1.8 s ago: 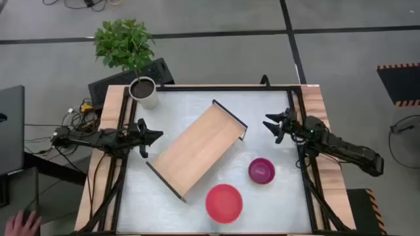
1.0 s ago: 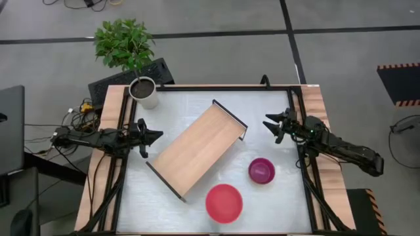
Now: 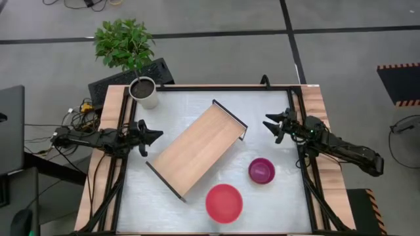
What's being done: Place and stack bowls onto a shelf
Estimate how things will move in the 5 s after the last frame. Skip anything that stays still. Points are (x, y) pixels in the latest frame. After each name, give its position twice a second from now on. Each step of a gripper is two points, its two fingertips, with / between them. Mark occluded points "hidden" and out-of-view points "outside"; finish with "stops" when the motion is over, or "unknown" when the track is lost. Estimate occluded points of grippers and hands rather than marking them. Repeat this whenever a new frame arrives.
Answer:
robot's left gripper: (163, 133)/(163, 133) (160, 130)/(160, 130) (144, 112)/(144, 112) (140, 105)/(139, 105) (146, 107)/(145, 108) (148, 110)/(147, 110) (152, 112)/(151, 113) stops
robot's right gripper: (263, 122)/(265, 116) (263, 122)/(265, 116) (266, 115)/(266, 114) (277, 116)/(277, 112) (280, 143)/(284, 138) (270, 159)/(272, 152) (268, 160)/(270, 152) (266, 160)/(268, 153) (266, 160)/(268, 155) (267, 157)/(267, 157) (267, 156)/(267, 156)

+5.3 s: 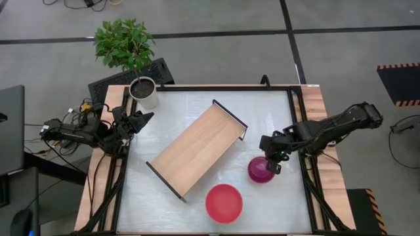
purple bowl: (261, 169) (265, 170) (251, 157) (230, 136) (217, 127) (215, 130) (215, 130) (215, 130) (215, 130) (215, 130) (221, 129)
robot's left gripper: (153, 113)/(152, 114) (153, 113)/(152, 114) (153, 113)/(152, 114) (153, 113)/(152, 114) (154, 114)/(153, 115) (158, 114)/(157, 114) stops
robot's right gripper: (266, 159)/(266, 159) (269, 159)/(269, 159) (255, 144)/(255, 144) (230, 123)/(230, 123) (229, 110)/(229, 110) (230, 121)/(230, 118) (223, 126)/(223, 122) (223, 124)/(223, 123) (221, 127)/(221, 127) (222, 130)/(222, 130) (227, 125)/(227, 125)

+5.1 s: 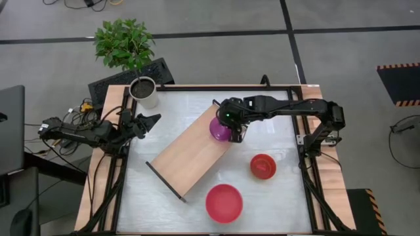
robot's left gripper: (160, 115)/(160, 115) (160, 114)/(160, 114) (160, 114)/(160, 114) (160, 114)/(160, 114) (159, 113)/(160, 114) (159, 113)/(160, 114) (159, 113)/(159, 114) (160, 115)/(160, 115) (161, 115)/(161, 116) (166, 119)/(166, 119) (168, 121)/(168, 121)
robot's right gripper: (226, 123)/(226, 123) (220, 120)/(220, 119) (219, 129)/(219, 129) (217, 121)/(217, 121) (211, 119)/(211, 118) (232, 124)/(232, 121) (270, 125)/(272, 121) (280, 139)/(282, 136) (275, 150)/(278, 144) (268, 155)/(271, 147) (262, 153)/(263, 145)

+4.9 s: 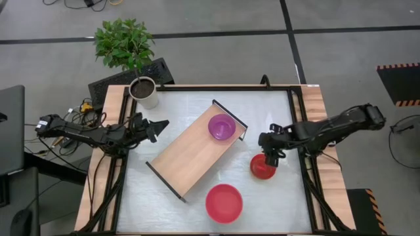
robot's right gripper: (263, 152)/(264, 144) (259, 154)/(260, 147) (260, 156)/(261, 148) (263, 158)/(264, 151) (262, 156)/(263, 149) (263, 155)/(263, 151) stops

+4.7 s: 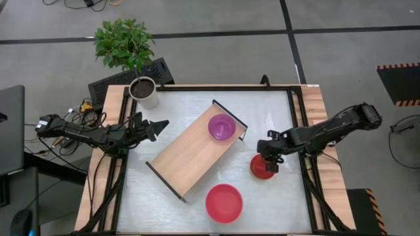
small red bowl: (262, 167) (262, 167) (262, 167) (264, 168) (261, 170) (257, 163) (245, 146) (226, 125) stops
green bowl: hidden hidden hidden hidden (255, 172) (244, 159) (229, 150) stops
robot's right gripper: (263, 157)/(264, 153) (263, 158)/(263, 154) (263, 156)/(263, 155) (264, 153)/(264, 153) (264, 156)/(264, 156) (262, 153)/(262, 153) (248, 132)/(248, 132) (228, 111)/(228, 111) (226, 113)/(226, 112) (226, 115)/(227, 109) (240, 118)/(241, 112)

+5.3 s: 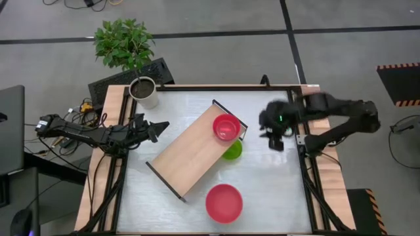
green bowl: (230, 148) (230, 148) (230, 148) (230, 148) (230, 148) (230, 148) (230, 148) (236, 152) (237, 153) (243, 156) (250, 159)
robot's right gripper: (259, 137)/(259, 130) (250, 156)/(248, 150) (242, 161)/(239, 156) (242, 160)/(240, 157) (251, 152)/(251, 151) (241, 150)/(241, 150) (235, 150)/(235, 150) (246, 157)/(246, 157) (257, 153)/(257, 153) (242, 156)/(242, 156) (255, 160)/(255, 160)

